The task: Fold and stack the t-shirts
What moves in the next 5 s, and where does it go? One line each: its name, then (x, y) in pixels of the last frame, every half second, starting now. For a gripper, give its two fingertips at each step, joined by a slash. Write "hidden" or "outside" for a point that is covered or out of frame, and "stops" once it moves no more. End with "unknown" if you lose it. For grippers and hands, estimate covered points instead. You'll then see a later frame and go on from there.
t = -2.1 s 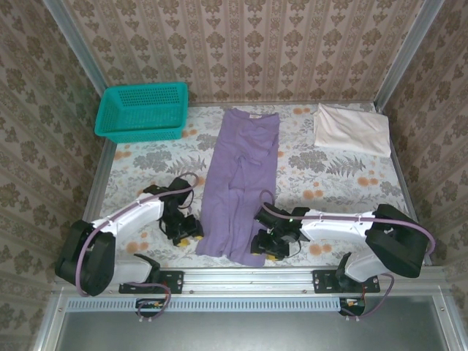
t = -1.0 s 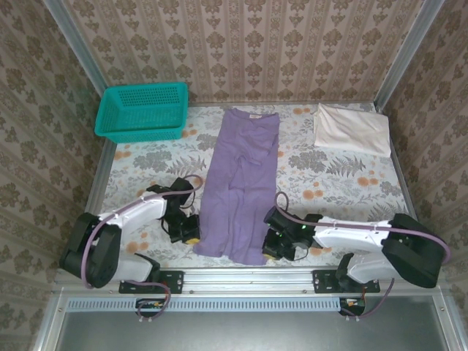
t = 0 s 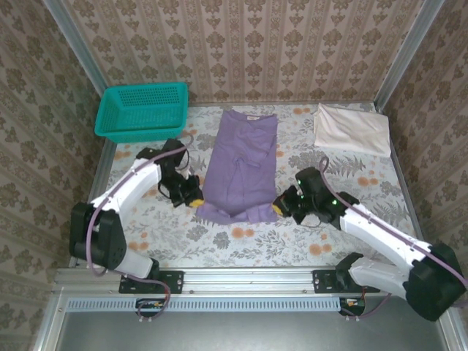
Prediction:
purple t-shirt: (243, 170) (244, 165) (244, 160) (244, 160) (243, 164) (242, 182) (248, 188) stops
robot's left gripper: (202, 204)/(202, 204) (214, 161)/(214, 161) (209, 152)/(214, 148) (218, 173)/(225, 169) (217, 197)/(223, 195) (206, 224)/(217, 222) (231, 180)/(239, 179) (224, 189)/(232, 187) (214, 173)/(233, 168) (198, 214)/(214, 210) (203, 234)/(215, 227)
robot's right gripper: (273, 206)/(273, 207) (272, 163)/(272, 163) (279, 149)/(285, 160) (265, 177)/(268, 181) (261, 200)/(264, 203) (270, 222)/(274, 226) (265, 183)/(268, 185) (270, 186)/(273, 189) (269, 174)/(276, 184) (283, 200)/(294, 207) (283, 229)/(291, 233)

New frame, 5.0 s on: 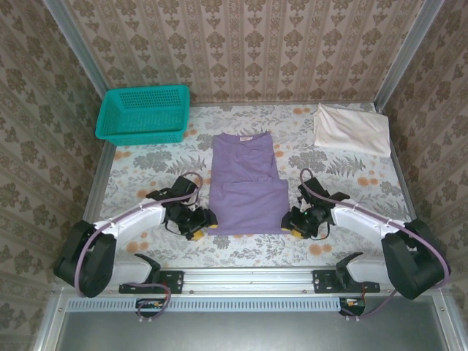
purple t-shirt: (247, 186) (247, 186) (247, 188) (248, 197) (248, 193) (247, 174) (246, 165) (245, 168) (247, 179) (255, 203) (257, 203)
robot's left gripper: (203, 234)/(215, 227) (208, 234)/(215, 229) (210, 231)/(210, 231) (204, 245)/(204, 245) (211, 213)/(211, 213) (217, 156)/(217, 156) (214, 131)/(222, 122) (236, 156)/(243, 152) (224, 192)/(229, 190) (210, 215)/(219, 212) (224, 167)/(236, 165)
robot's right gripper: (283, 229)/(292, 233) (283, 231)/(289, 234) (285, 230)/(286, 231) (285, 248)/(286, 248) (283, 225)/(283, 225) (280, 170)/(280, 171) (283, 139)/(291, 150) (264, 167)/(265, 169) (260, 194)/(260, 194) (266, 213)/(276, 220) (294, 175)/(302, 183)

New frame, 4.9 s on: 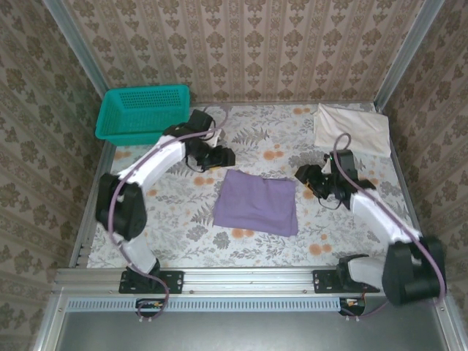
purple t-shirt: (257, 203) (257, 203) (257, 203) (254, 203) (248, 201) (247, 200) (248, 203) (245, 203) (244, 203) (245, 196) (256, 173)
robot's left gripper: (220, 167)/(233, 165) (225, 169)/(237, 168) (229, 174)/(234, 173) (216, 176)/(216, 176) (211, 175)/(213, 175) (224, 170)/(233, 170) (229, 220)/(237, 220) (221, 207)/(235, 209) (202, 181)/(226, 182) (181, 182)/(206, 181) (172, 180)/(197, 175)
robot's right gripper: (296, 175)/(304, 184) (289, 181)/(300, 188) (289, 185)/(293, 188) (292, 184)/(292, 185) (287, 174)/(294, 180) (265, 182)/(271, 187) (261, 217)/(267, 222) (275, 190)/(287, 198) (268, 203)/(285, 208) (260, 202)/(263, 202) (285, 163)/(287, 163)

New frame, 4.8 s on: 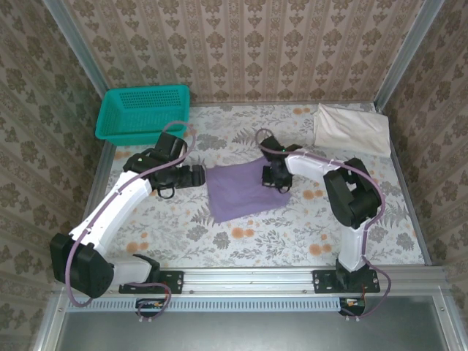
purple t-shirt: (247, 189) (269, 147) (289, 134) (308, 127) (327, 121) (336, 122) (342, 125) (348, 128) stops
robot's left gripper: (174, 182)/(199, 178) (175, 178)/(198, 171) (166, 181)/(189, 172) (159, 178)/(183, 171) (159, 178)/(183, 172) (158, 179)/(183, 173) (156, 183)/(181, 177) (156, 179)/(183, 174) (147, 184)/(176, 179) (130, 186)/(160, 179) (109, 179)/(136, 167)
robot's right gripper: (272, 185)/(273, 185) (291, 138)/(292, 138) (314, 105)/(315, 106) (325, 103)/(327, 103) (343, 104)/(344, 104) (360, 101)/(362, 101) (366, 116)/(375, 118) (386, 118)/(410, 128) (350, 106)/(377, 115) (333, 115)/(362, 126) (309, 164)/(337, 163)

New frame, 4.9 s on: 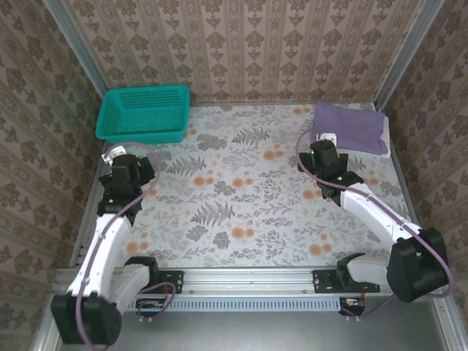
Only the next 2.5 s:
robot's left gripper: (112, 175)/(140, 163) (120, 192)/(146, 184) (133, 165)/(158, 162) (143, 168)/(168, 168) stops
robot's right gripper: (306, 156)/(335, 157) (321, 175)/(348, 177) (317, 163)/(342, 164) (314, 159)/(339, 160) stops

